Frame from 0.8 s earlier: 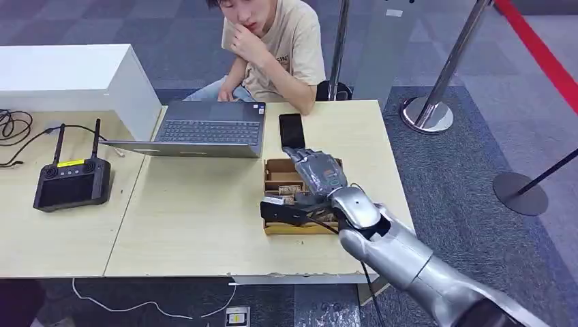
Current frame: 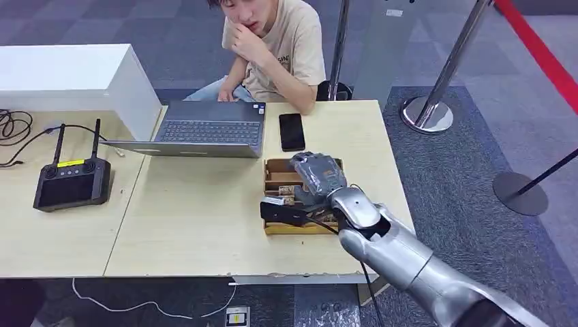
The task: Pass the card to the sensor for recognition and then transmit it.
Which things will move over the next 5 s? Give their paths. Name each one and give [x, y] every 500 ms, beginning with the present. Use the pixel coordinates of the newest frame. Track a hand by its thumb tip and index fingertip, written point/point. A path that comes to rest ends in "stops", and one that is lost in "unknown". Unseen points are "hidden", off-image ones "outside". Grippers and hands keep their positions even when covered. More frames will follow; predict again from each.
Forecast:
small yellow card: [290, 192] [290, 192] [290, 192] [290, 192] [290, 194] [290, 194] [293, 191] [299, 182] [306, 168] [306, 147] [295, 120]
robot hand: [295, 191]/[291, 160] [295, 191]/[293, 172] [297, 194]/[291, 175] [298, 195]/[294, 180] [298, 193]/[296, 184] [300, 193]/[297, 186] [302, 189]/[298, 182] [307, 177]/[302, 171] [314, 161]/[309, 156] [320, 139]/[315, 133] [320, 105]/[312, 99]
human hand on the right: [238, 24]/[235, 25] [238, 24]/[235, 25] [238, 23]/[235, 24] [238, 23]/[234, 24] [238, 23]/[234, 24] [238, 23]/[234, 24] [238, 24]/[234, 25] [236, 30]/[231, 32] [234, 49]/[228, 55] [263, 96]/[253, 113] [300, 126]/[294, 145]

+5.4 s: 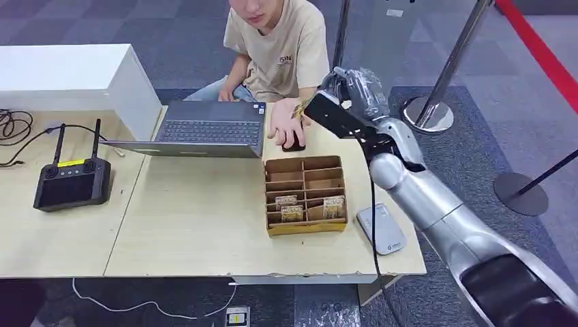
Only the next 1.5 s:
small yellow card: [303, 107] [321, 116] [312, 114] [227, 42]
robot hand: [325, 97]/[319, 89] [337, 110]/[333, 102] [329, 126]/[338, 91] [344, 139]/[368, 82]
human hand on the right: [304, 120]/[302, 145] [325, 120]/[308, 139] [316, 119]/[294, 135] [230, 40]/[222, 53]

